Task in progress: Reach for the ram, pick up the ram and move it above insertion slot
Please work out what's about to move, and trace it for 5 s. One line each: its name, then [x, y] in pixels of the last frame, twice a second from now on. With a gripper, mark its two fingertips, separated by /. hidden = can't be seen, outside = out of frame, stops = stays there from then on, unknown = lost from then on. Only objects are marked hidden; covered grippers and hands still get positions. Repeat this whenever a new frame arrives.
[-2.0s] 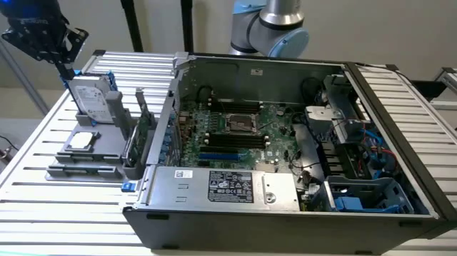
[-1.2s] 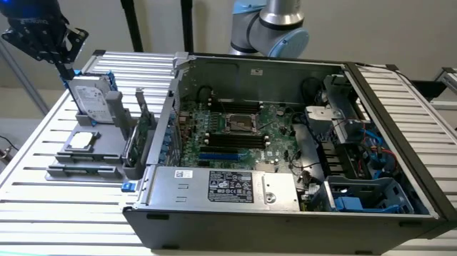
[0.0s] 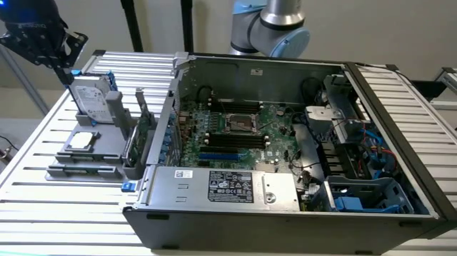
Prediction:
gripper: [70, 82]/[70, 82] [66, 90]/[65, 90] [62, 98]/[62, 98] [60, 105]/[59, 105] [59, 107]/[59, 107] [59, 107]/[58, 107] [59, 107]/[58, 107] stops

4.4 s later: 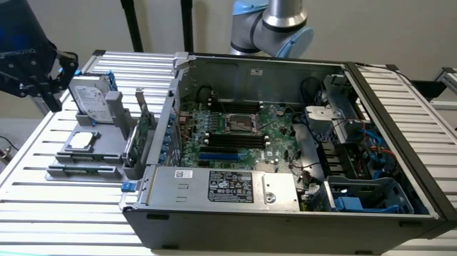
gripper: [58, 109]/[58, 109] [59, 110]/[58, 110] [59, 112]/[59, 112] [60, 113]/[59, 114] [60, 115]/[60, 115] [61, 116]/[60, 116] [61, 117]/[60, 117] stops

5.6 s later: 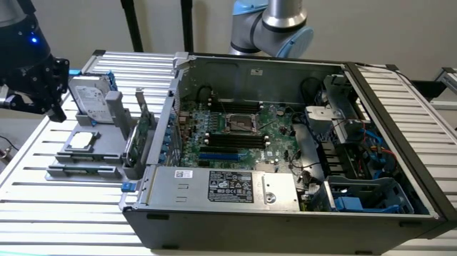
gripper: [60, 121]/[60, 121] [61, 121]/[60, 121] [63, 118]/[58, 124] [67, 119]/[58, 129] [68, 122]/[60, 133] [70, 127]/[62, 138] [71, 132]/[63, 143] [72, 137]/[64, 148] [73, 141]/[65, 152] [75, 145]/[67, 156] [76, 148]/[69, 159]

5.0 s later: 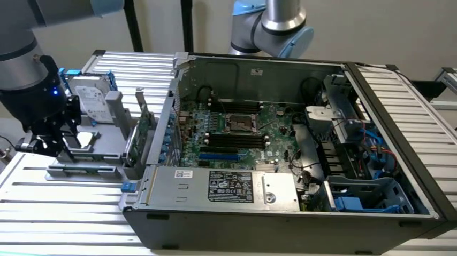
gripper: [76, 148]/[69, 159] [78, 151]/[71, 162] [80, 154]/[73, 165] [81, 157]/[75, 168] [83, 159]/[77, 170] [85, 162]/[78, 173] [86, 164]/[80, 175] [87, 165]/[81, 176] stops

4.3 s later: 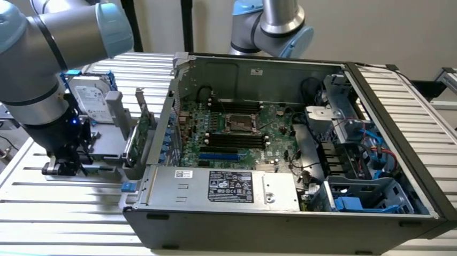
green RAM stick: [83, 170] [83, 170] [83, 170] [83, 170] [83, 170] [82, 169] [81, 168] [80, 167] [79, 165] [78, 163] [77, 157]
gripper: [88, 166]/[83, 176] [89, 166]/[84, 177] [88, 168]/[85, 175] [87, 171]/[86, 172] [87, 171]/[86, 172] [87, 171]/[86, 172] [86, 171]/[86, 172] [86, 170]/[85, 171] [85, 168]/[84, 170] [83, 166]/[82, 167] [80, 161]/[79, 163]

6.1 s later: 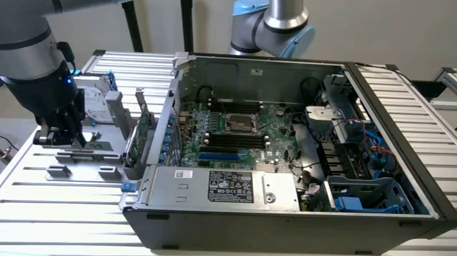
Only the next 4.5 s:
green RAM stick: [76, 145] [81, 137] [87, 129] [96, 121] [104, 112] [115, 105] [128, 101] [142, 99] [157, 98] [172, 98]
gripper: [81, 147]/[80, 148] [87, 139]/[86, 141] [94, 131]/[94, 133] [102, 123]/[102, 124] [111, 113]/[111, 115] [122, 103]/[121, 105] [136, 100]/[135, 101] [151, 99]/[150, 100] [165, 98]/[165, 100] [180, 98]/[180, 99]

